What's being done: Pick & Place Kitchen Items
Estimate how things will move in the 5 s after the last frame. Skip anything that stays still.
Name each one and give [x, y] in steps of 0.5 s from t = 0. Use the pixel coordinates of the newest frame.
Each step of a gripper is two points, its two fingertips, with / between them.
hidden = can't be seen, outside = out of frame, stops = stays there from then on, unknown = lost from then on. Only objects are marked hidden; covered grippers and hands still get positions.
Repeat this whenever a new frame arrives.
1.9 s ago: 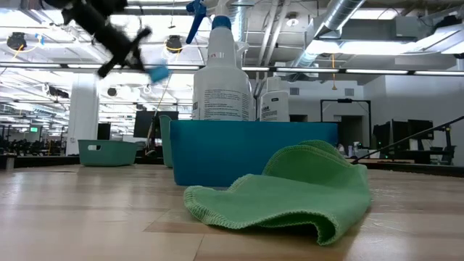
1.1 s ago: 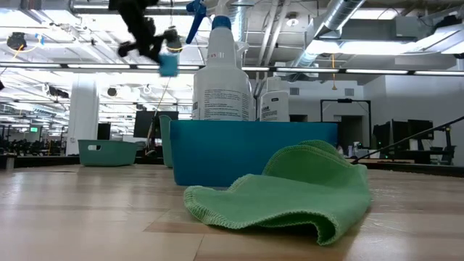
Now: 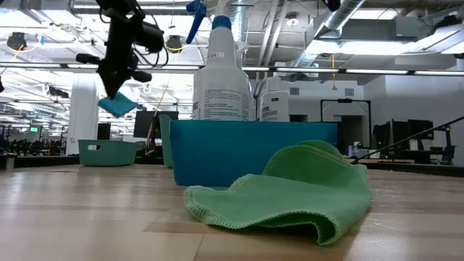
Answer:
blue sponge: [117, 104] [114, 117] [113, 126] [112, 132] [112, 138] [111, 139] [111, 140] [108, 145] [106, 152] stops
robot's left gripper: [110, 98]/[110, 98] [104, 115]/[104, 115] [105, 121]/[105, 121] [104, 131]/[104, 131] [105, 132]/[105, 132] [104, 133]/[104, 133] [105, 134]/[105, 134] [102, 133]/[107, 134] [106, 130]/[114, 131] [117, 100]/[125, 100] [151, 29]/[155, 22]
robot's right gripper: outside/[289, 0] outside outside outside outside outside outside outside outside outside outside

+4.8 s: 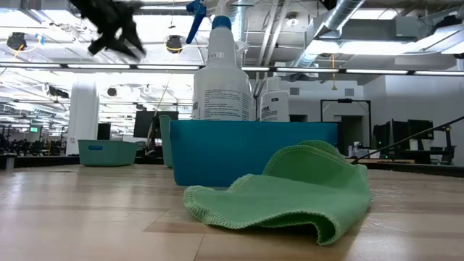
robot's left gripper: [140, 61]/[146, 56] [158, 1]/outside outside outside outside outside outside outside outside stops
robot's right gripper: outside outside outside outside outside outside outside outside/[350, 6] [306, 42]/[335, 69] [296, 96]/[321, 115] [317, 117]/[341, 132]

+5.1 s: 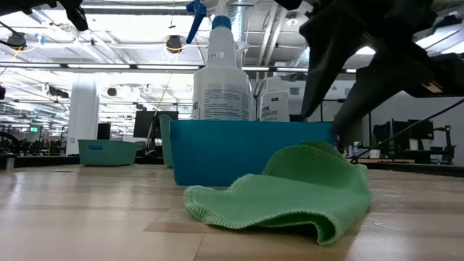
green cloth: [291, 194] [283, 195] [318, 207] [357, 211] [341, 181] [269, 68] [170, 39] [136, 38] [126, 42] [116, 45] [103, 43]
robot's left gripper: outside outside outside outside outside outside outside outside [115, 2]/outside [121, 23]/outside [115, 18]/outside
robot's right gripper: [323, 120]/[347, 134] [306, 183]/[334, 199] [364, 217]/[392, 218] [401, 219]/[415, 216] [406, 208]/[406, 208] outside outside [165, 1]/[165, 1] [152, 13]/[152, 13] [150, 19]/[150, 19] [145, 15]/[145, 15]

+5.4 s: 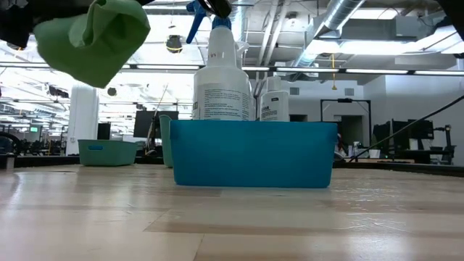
green cloth: [93, 41] [91, 43] [88, 43] [78, 47] [74, 47] [79, 50] [84, 51] [91, 55] [103, 59] [113, 63] [123, 66]
robot's left gripper: [102, 6]/[101, 5] [99, 5]/[99, 5] [98, 4]/[98, 4] [88, 13]/[88, 13] [85, 11]/[85, 11] [89, 14]/[89, 14] [95, 17]/[95, 17] [100, 20]/[100, 20] [118, 25]/[118, 25] [130, 31]/[129, 31] [138, 38]/[138, 38]
robot's right gripper: [144, 14]/[144, 14] [138, 8]/[144, 14] outside/[146, 14] outside outside outside outside outside outside outside [329, 27]/[329, 27]

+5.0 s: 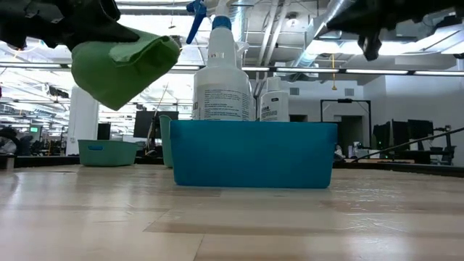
green cloth: [123, 66] [128, 61] [132, 56] [141, 60] [152, 69] [173, 72] [193, 80] [203, 93] [212, 106] hidden hidden
robot's left gripper: [138, 38]/[138, 38] [137, 35]/[137, 34] [142, 37]/[142, 37] [145, 38]/[145, 38] [159, 54]/[159, 54] [177, 58]/[177, 58] [197, 64]/[197, 64] [206, 81]/[206, 81] [213, 90]/[213, 90] [224, 103]/[224, 103] [217, 122]/[217, 122]
robot's right gripper: [329, 27]/[329, 27] [363, 52]/[363, 52] [382, 61]/[382, 61] stops

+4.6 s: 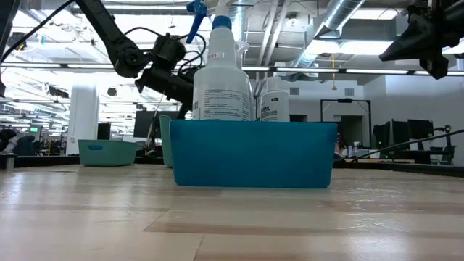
robot's left gripper: [223, 109]/[223, 109] [215, 125]/[215, 125] [219, 117]/[220, 116] [218, 115]/[223, 111] [211, 95]/[217, 91] [168, 110]/[175, 109] [164, 118]/[172, 116] [162, 122]/[169, 119] [166, 121]/[174, 118] [167, 116]/[174, 112] [160, 119]/[165, 117]
robot's right gripper: [381, 59]/[381, 59] [382, 59]/[382, 59] [382, 59]/[382, 59] [382, 59]/[382, 59] [383, 60]/[383, 60] [385, 63]/[385, 63] stops

